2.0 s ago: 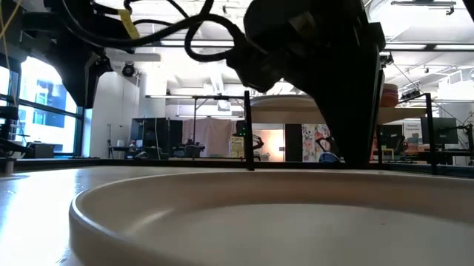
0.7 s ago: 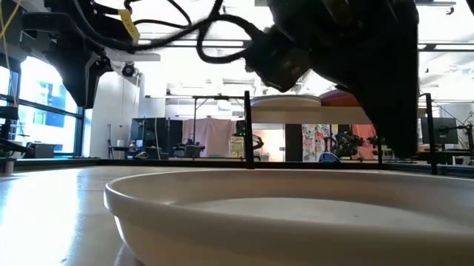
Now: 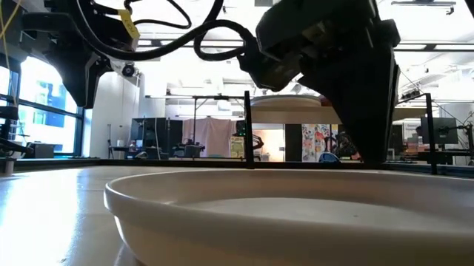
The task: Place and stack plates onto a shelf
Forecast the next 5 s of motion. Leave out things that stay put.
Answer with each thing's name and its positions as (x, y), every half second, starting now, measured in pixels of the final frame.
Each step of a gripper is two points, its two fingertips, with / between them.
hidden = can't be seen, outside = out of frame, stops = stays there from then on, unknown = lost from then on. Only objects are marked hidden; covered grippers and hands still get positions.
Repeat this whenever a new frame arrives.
beige plate: (318, 219) (355, 219) (390, 217) (385, 154) (312, 68) (286, 50) (282, 62) (283, 78) (285, 91) (285, 97) (284, 96)
robot's left gripper: (89, 108)/(83, 106) (89, 108)/(83, 106) (89, 108)/(83, 106) (90, 108)/(83, 106) (102, 109)/(98, 109) (133, 108)/(131, 108) (150, 109)/(150, 109) stops
robot's right gripper: (378, 159)/(380, 158) (403, 193)/(404, 189) (427, 193)/(427, 192) (415, 106)/(415, 106) (344, 44)/(344, 44) (324, 44)/(324, 44) (311, 61)/(311, 61) (310, 78)/(310, 78) (314, 92)/(314, 92) stops

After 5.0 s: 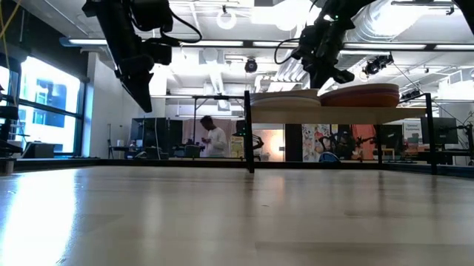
robot's left gripper: (149, 111)/(150, 112) (152, 110)/(153, 111) (152, 110)/(153, 110) (152, 110)/(153, 110) (157, 109)/(159, 109) stops
robot's right gripper: (312, 93)/(312, 93) (312, 94)/(312, 94) (311, 94)/(312, 94) (311, 96)/(312, 96) (312, 96)/(312, 96) (308, 93)/(313, 96) (312, 91)/(317, 94) (309, 88)/(315, 92) (313, 82)/(318, 85) stops

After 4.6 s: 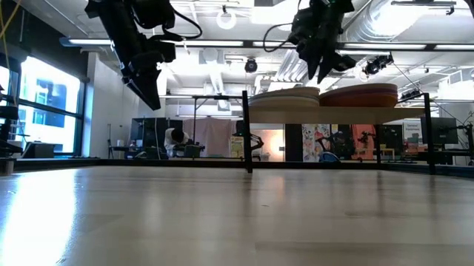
robot's left gripper: (156, 109)/(158, 109) (156, 109)/(158, 109) (156, 109)/(158, 109) (155, 109)/(157, 109) (150, 74)/(153, 71) (108, 24)/(110, 18) (110, 36)/(110, 30) (124, 63)/(124, 57) (126, 67)/(124, 62) (126, 65)/(126, 62) (127, 62)/(127, 59)
robot's right gripper: (313, 80)/(318, 83) (315, 84)/(321, 86) (313, 85)/(318, 87) (309, 83)/(315, 85) (288, 38)/(292, 42) (284, 9)/(288, 13) (279, 13)/(281, 19) (318, 47)/(318, 54) (353, 62)/(351, 69) (368, 74)/(364, 79) (372, 76)/(368, 81)

